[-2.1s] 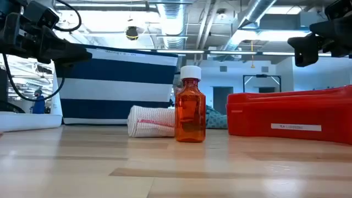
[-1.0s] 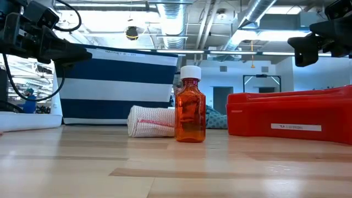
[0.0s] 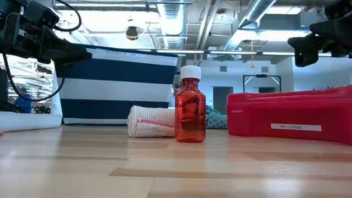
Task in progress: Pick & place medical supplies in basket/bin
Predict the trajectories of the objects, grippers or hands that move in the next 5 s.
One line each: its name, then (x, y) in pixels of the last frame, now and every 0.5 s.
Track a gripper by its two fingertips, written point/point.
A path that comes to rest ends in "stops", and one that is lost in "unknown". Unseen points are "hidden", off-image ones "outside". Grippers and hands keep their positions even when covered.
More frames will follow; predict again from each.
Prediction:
robot's left gripper: (91, 56)/(86, 53) (92, 52)/(87, 49) (93, 34)/(89, 29) (94, 13)/(92, 6) (105, 19)/(104, 15) (114, 2)/outside (112, 8)/(114, 5) (112, 8)/(113, 6) (114, 4)/outside outside outside
robot's right gripper: (308, 31)/(289, 42) (308, 31)/(289, 42) (308, 31)/(289, 42) (308, 31)/(289, 42) (307, 33)/(288, 41) (306, 17)/(288, 30) (280, 24)/(274, 37) outside/(279, 6) outside outside/(170, 13) (160, 46)/(160, 57)

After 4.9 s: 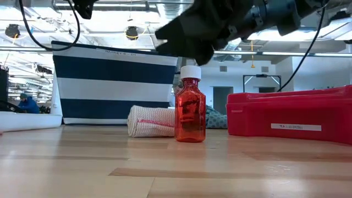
amber medicine bottle with white cap: (190, 106) (190, 106) (190, 106) (191, 106) (186, 90) (147, 16) hidden hidden hidden hidden hidden
robot's left gripper: outside outside (109, 3)/outside (109, 4)/outside (109, 4)/outside (112, 2)/outside (112, 0)/outside (116, 10)/(114, 3) (120, 19)/(119, 13) (121, 17)/(120, 10) (121, 17)/(120, 10)
robot's right gripper: (157, 38)/(157, 50) (164, 60)/(165, 71) (162, 78)/(163, 88) (160, 103)/(162, 110) (175, 124)/(176, 127) (125, 18)/(127, 21) (143, 15)/(146, 16) (134, 47)/(136, 47) (137, 66)/(141, 66) (127, 46)/(135, 47) (149, 6)/(152, 9)

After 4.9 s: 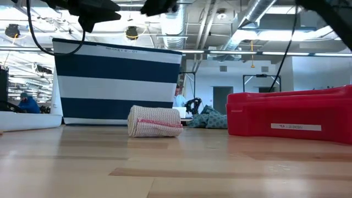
white bandage roll with red stitching: (155, 122) (155, 122) (156, 123) (158, 123) (160, 123) (168, 122) (178, 91) (166, 38) hidden hidden hidden
robot's left gripper: (121, 17)/(120, 10) (121, 15)/(120, 8) (121, 15)/(120, 8) (121, 14)/(120, 7) (121, 14)/(120, 7) (121, 13)/(120, 7) outside outside outside (107, 2)/outside (107, 3)/outside
robot's right gripper: (140, 13)/(145, 15) outside/(171, 14) (169, 99)/(163, 106) (163, 116)/(160, 116) (168, 127)/(167, 126) (157, 130)/(157, 129) (185, 89)/(185, 88) (172, 37)/(173, 37) (141, 40)/(142, 41) (127, 52)/(129, 52) (127, 49)/(132, 45)

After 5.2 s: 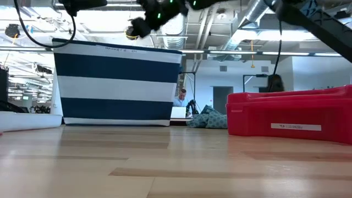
robot's left gripper: (107, 4)/outside (107, 26)/(107, 21) (124, 38)/(124, 33) (131, 19)/(130, 12) outside outside outside outside outside outside outside
robot's right gripper: (131, 34)/(137, 30) outside (167, 2)/(169, 1) outside/(201, 2) outside outside outside outside outside outside outside

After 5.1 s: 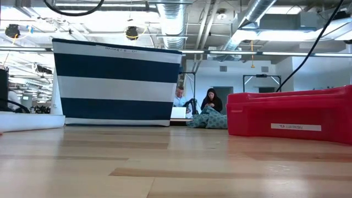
robot's right gripper: outside outside outside outside outside outside (192, 30)/(192, 30) (155, 27)/(155, 27) (138, 48)/(139, 49) (130, 52)/(136, 54) (132, 42)/(138, 44)

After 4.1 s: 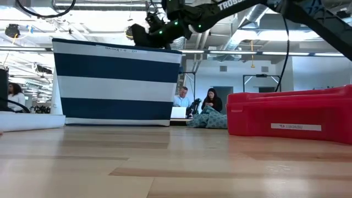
pink tape roll: hidden hidden hidden (140, 41) (130, 35) (129, 35) hidden hidden hidden hidden hidden
robot's left gripper: outside outside outside outside (125, 10)/(126, 9) (135, 26)/(135, 26) (135, 38)/(135, 38) (122, 47)/(122, 47) outside outside outside
robot's right gripper: (134, 49)/(136, 50) (131, 58)/(137, 59) (133, 44)/(138, 47) (133, 38)/(136, 41) (121, 26)/(125, 28) (124, 31)/(127, 33) (125, 34)/(128, 36) (130, 38)/(134, 39) outside outside outside

